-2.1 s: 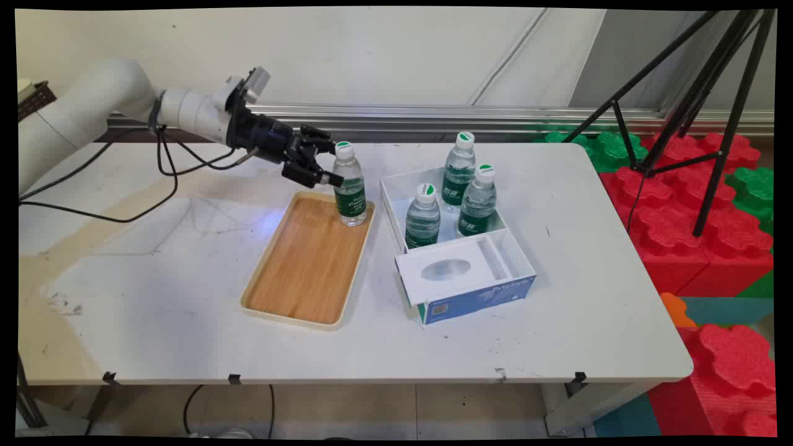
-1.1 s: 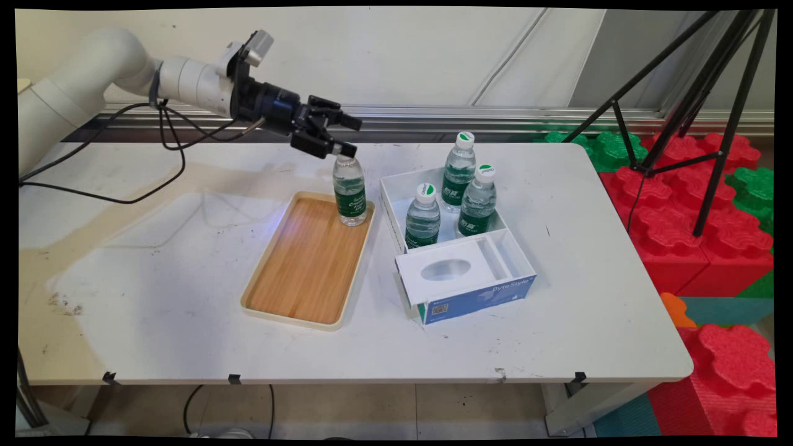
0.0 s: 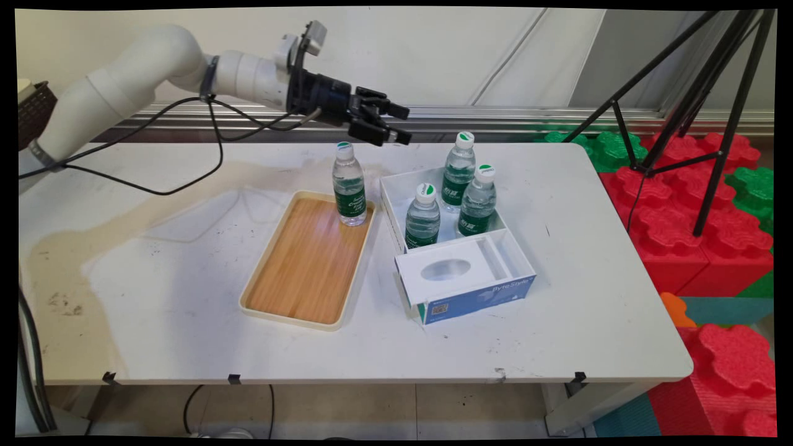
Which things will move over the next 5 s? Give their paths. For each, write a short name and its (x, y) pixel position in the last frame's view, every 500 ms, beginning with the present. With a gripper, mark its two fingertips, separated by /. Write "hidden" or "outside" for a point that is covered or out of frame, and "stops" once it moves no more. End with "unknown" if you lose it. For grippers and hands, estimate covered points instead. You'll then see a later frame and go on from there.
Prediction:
black robot gripper: (409, 139)/(408, 114) (423, 147)/(420, 122) (436, 152)/(432, 127) (445, 155)/(439, 130) (446, 160)/(440, 135) (449, 163)/(443, 139) (454, 167)/(449, 144) (463, 170)/(457, 145) (466, 173)/(459, 148) (468, 176)/(462, 152) (472, 174)/(467, 154)

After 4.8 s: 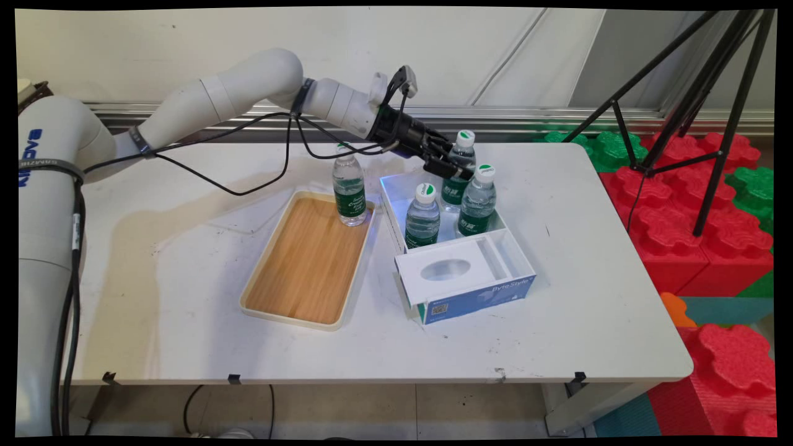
water bottle with green label: (458, 173) (460, 171) (460, 165) (459, 152) (456, 139) (449, 128) (434, 123) (416, 125) (393, 130) (365, 143) (339, 161)
black robot gripper: (471, 175)/(466, 155) (473, 172)/(468, 152) (472, 165)/(467, 145) (471, 152)/(466, 132) (468, 138)/(463, 118) (461, 126)/(457, 107) (446, 121)/(443, 102) (427, 122)/(426, 103) (402, 128)/(403, 107) (373, 140)/(375, 119) (345, 158)/(350, 136)

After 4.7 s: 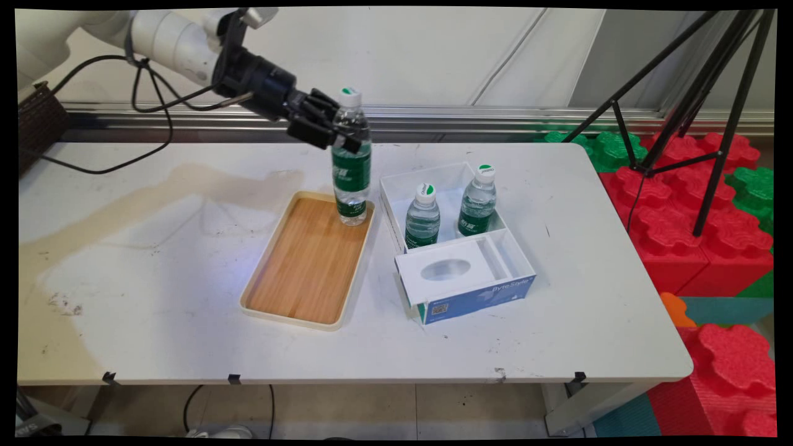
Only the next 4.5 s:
water bottle with green label: (351, 150) (328, 172) (306, 193) (297, 213) (296, 231) (300, 245) (310, 252) (316, 257) stops
black robot gripper: (358, 146)/(362, 125) (334, 169)/(340, 146) (311, 192)/(317, 166) (300, 212)/(308, 186) (298, 230)/(307, 204) (303, 245)/(312, 219) (313, 254)/(321, 228) (319, 259)/(326, 233) stops

